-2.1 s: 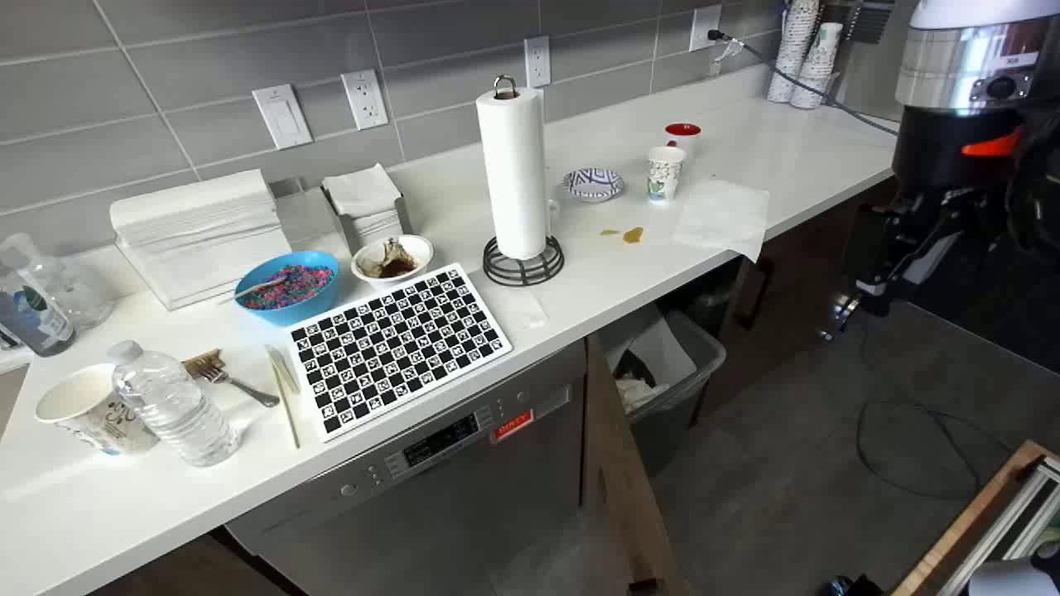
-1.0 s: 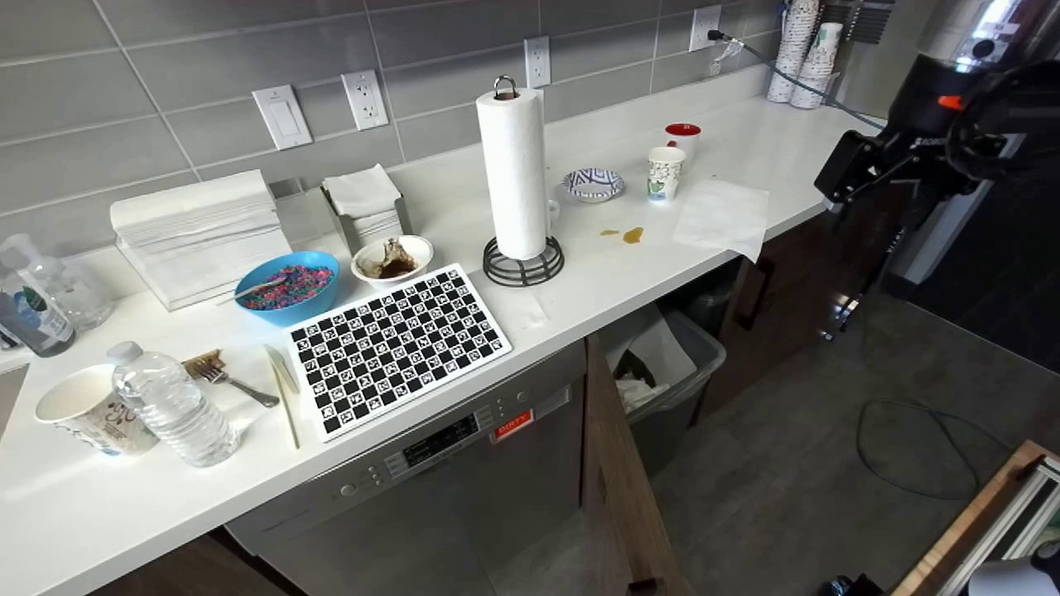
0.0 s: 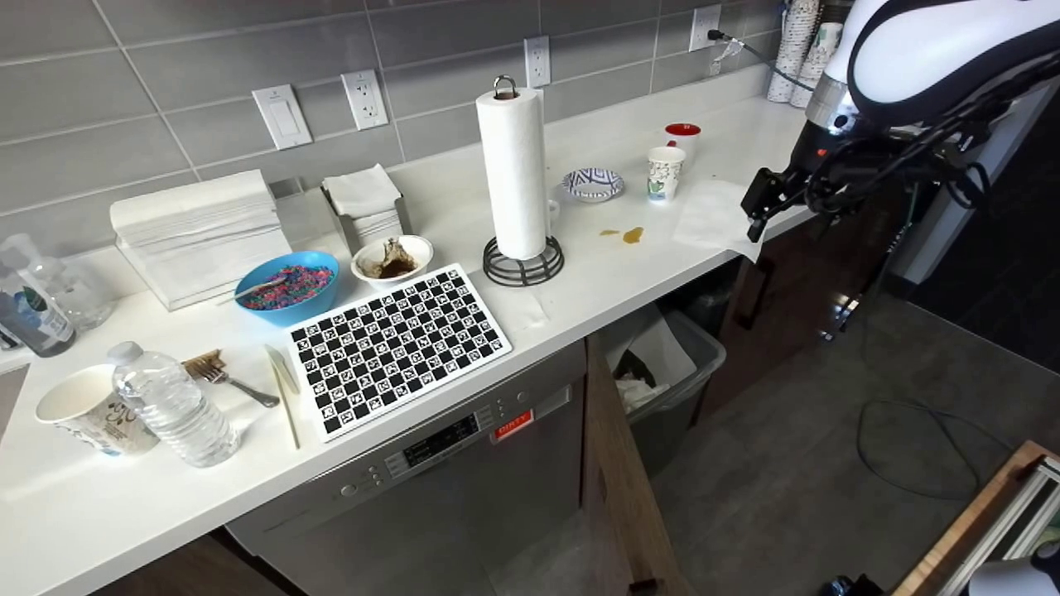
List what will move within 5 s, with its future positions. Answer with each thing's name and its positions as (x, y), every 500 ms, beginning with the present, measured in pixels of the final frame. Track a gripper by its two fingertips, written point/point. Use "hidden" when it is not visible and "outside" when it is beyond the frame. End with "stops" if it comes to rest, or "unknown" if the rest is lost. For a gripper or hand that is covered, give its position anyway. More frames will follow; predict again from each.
gripper: (812, 236)/(756, 239) (812, 236)/(756, 239) (808, 229)/(753, 231) (791, 186)/(748, 192) (759, 184)/(724, 198) (747, 191)/(715, 208) (755, 188)/(726, 208) (763, 191)/(739, 211) (743, 201)/(722, 221) (732, 206)/(711, 224) (726, 206)/(709, 220)

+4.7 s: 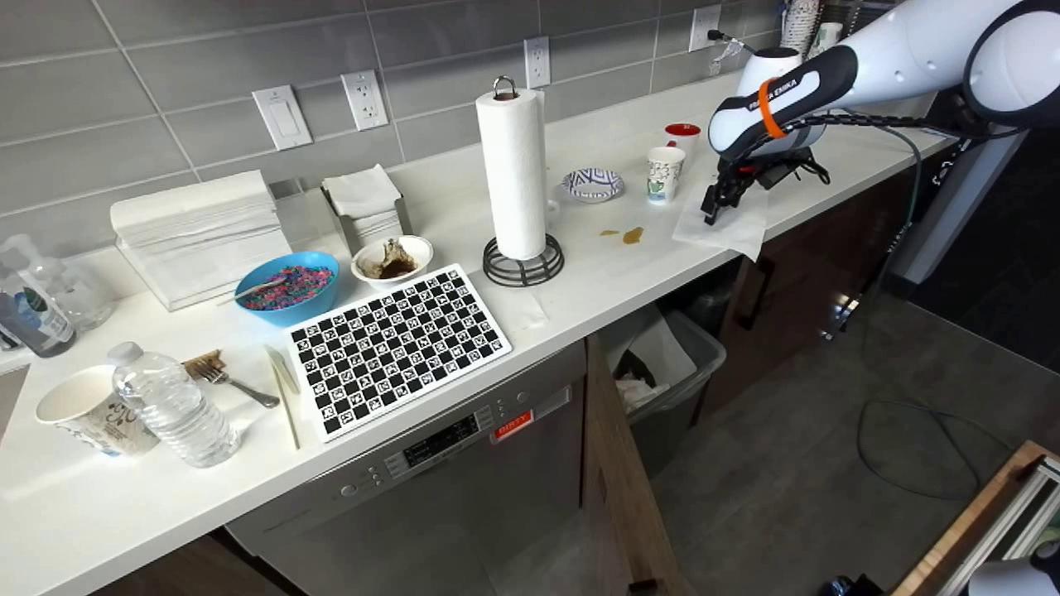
gripper: (730, 206)/(709, 223) (723, 207)/(711, 217) (720, 211)/(719, 212) (729, 192)/(715, 200) (745, 189)/(717, 202) (739, 194)/(711, 206) (737, 199)/(710, 211) (728, 201)/(715, 207) (722, 203)/(722, 203) stops

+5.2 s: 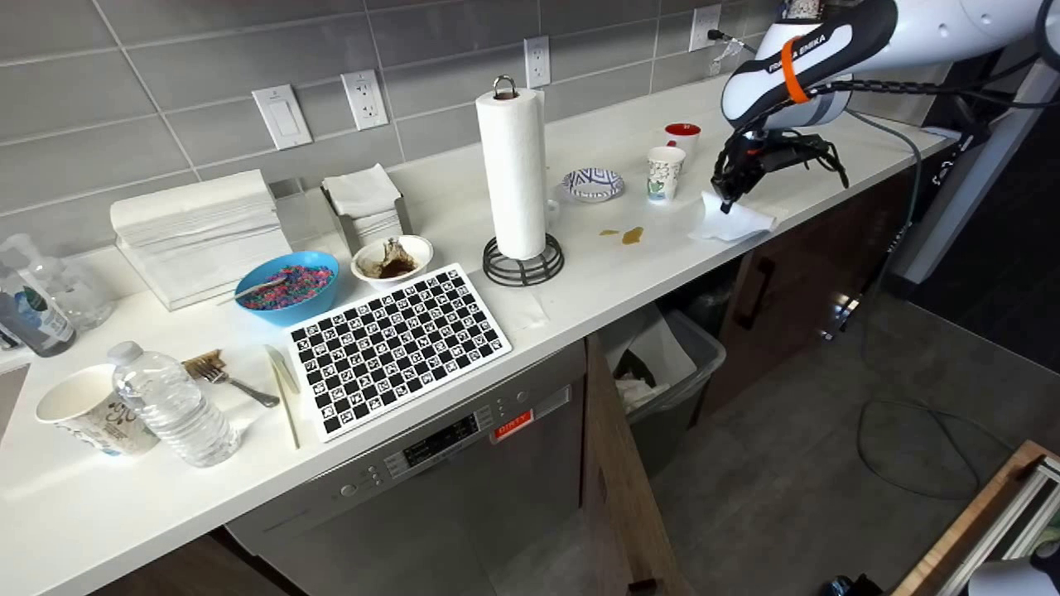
white paper towel sheet: (732, 217) (713, 221) (682, 225) (660, 222) (648, 219) (642, 221) (640, 228) (638, 234) stops
gripper: (725, 212)/(725, 212) (712, 213)/(711, 213) (678, 218)/(678, 218) (655, 215)/(654, 215) (644, 212)/(644, 212) (640, 209)/(639, 209) (633, 219)/(632, 219) (630, 224)/(619, 226) (638, 199)/(612, 202) (664, 194)/(636, 204) (659, 201)/(638, 216)

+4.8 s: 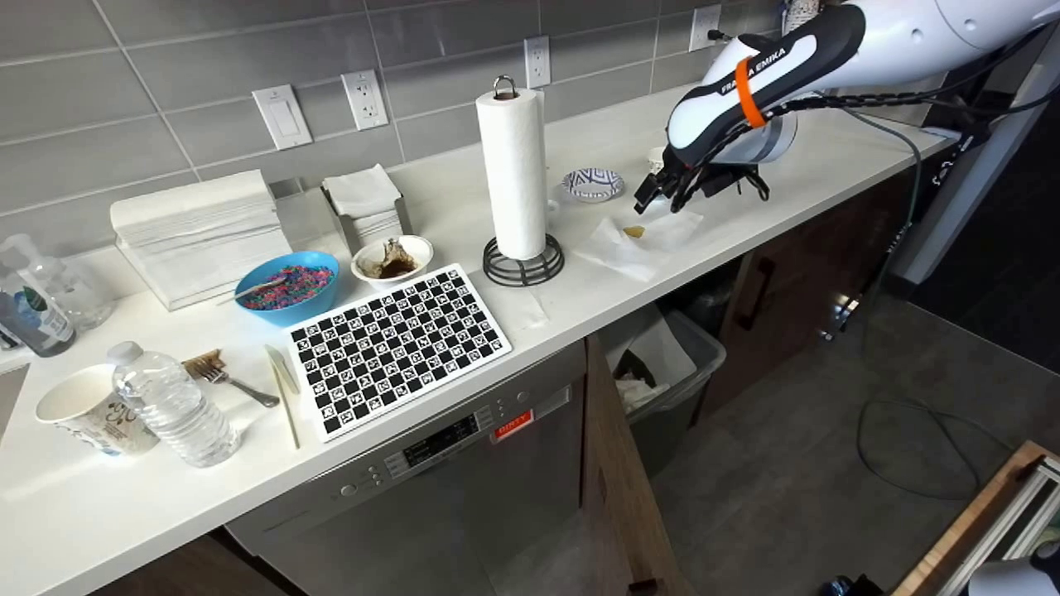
white paper towel sheet: (636, 238) (636, 238) (636, 238) (638, 238) (638, 238) (628, 240) (619, 237) (613, 230) stops
gripper: (663, 196)/(638, 212) (653, 211)/(641, 222) (647, 228)/(647, 228) (653, 229)/(653, 230) (652, 229)/(652, 229) (638, 235)/(638, 235) (621, 240)/(621, 240) (609, 231)/(608, 231) (617, 226)/(616, 226) (636, 222)/(635, 222) (624, 226)/(624, 227)

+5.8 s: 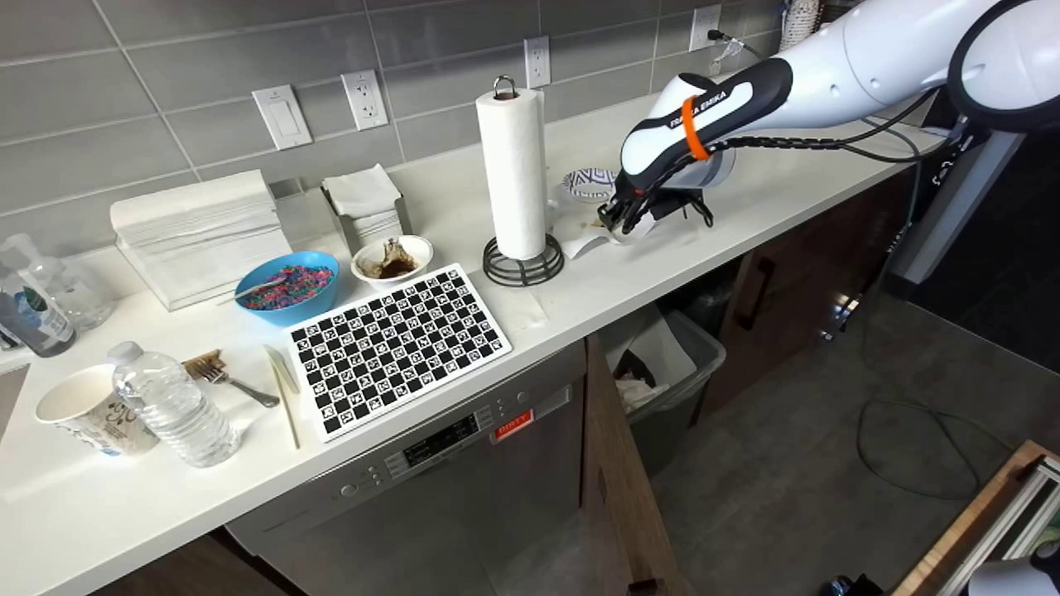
white paper towel sheet: (603, 227) (598, 220) (597, 220) (601, 221) (605, 223) (601, 225) (608, 226) (629, 225) (637, 225) stops
gripper: (603, 233)/(603, 233) (600, 227)/(600, 227) (599, 225)/(599, 225) (606, 230)/(606, 230) (607, 233)/(607, 233) (600, 240)/(600, 241) (605, 239)/(604, 239) (641, 226)/(641, 227) (656, 224)/(655, 226) (671, 209)/(656, 222) (667, 216)/(646, 235)

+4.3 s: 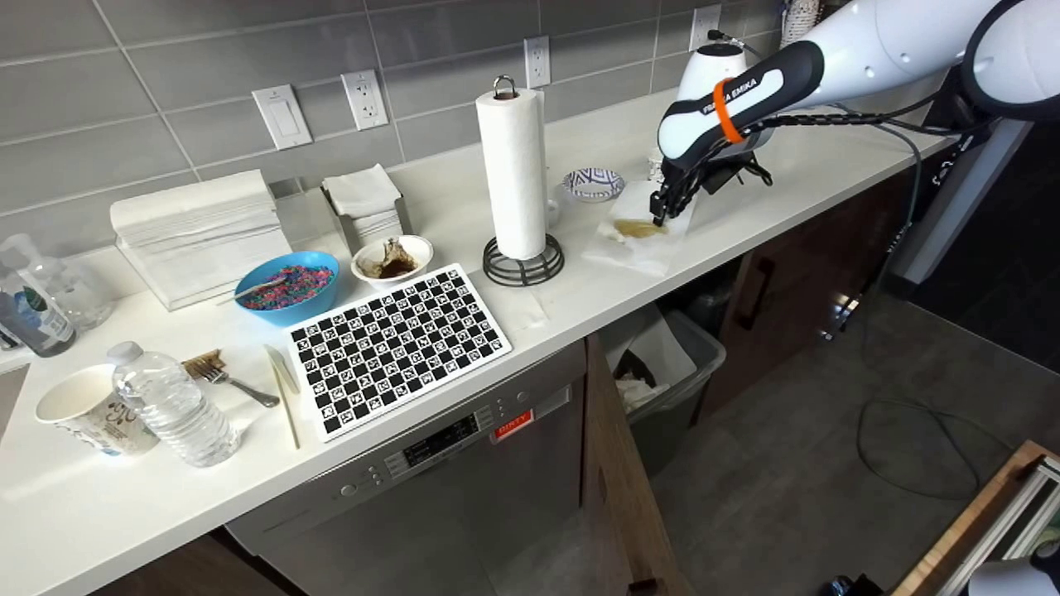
white paper towel sheet: (643, 225) (642, 227) (641, 228) (640, 228) (639, 228) (642, 227) (648, 228) (656, 233) (669, 242) (687, 246) (707, 245)
gripper: (667, 215)/(657, 225) (670, 209)/(649, 228) (661, 224)/(640, 243) (652, 220)/(631, 239) (651, 220)/(631, 240) (650, 228)/(638, 240) (647, 241)/(647, 242) (655, 250)/(655, 250) (671, 259)/(671, 259) (684, 257)/(684, 257) (703, 248)/(703, 248)

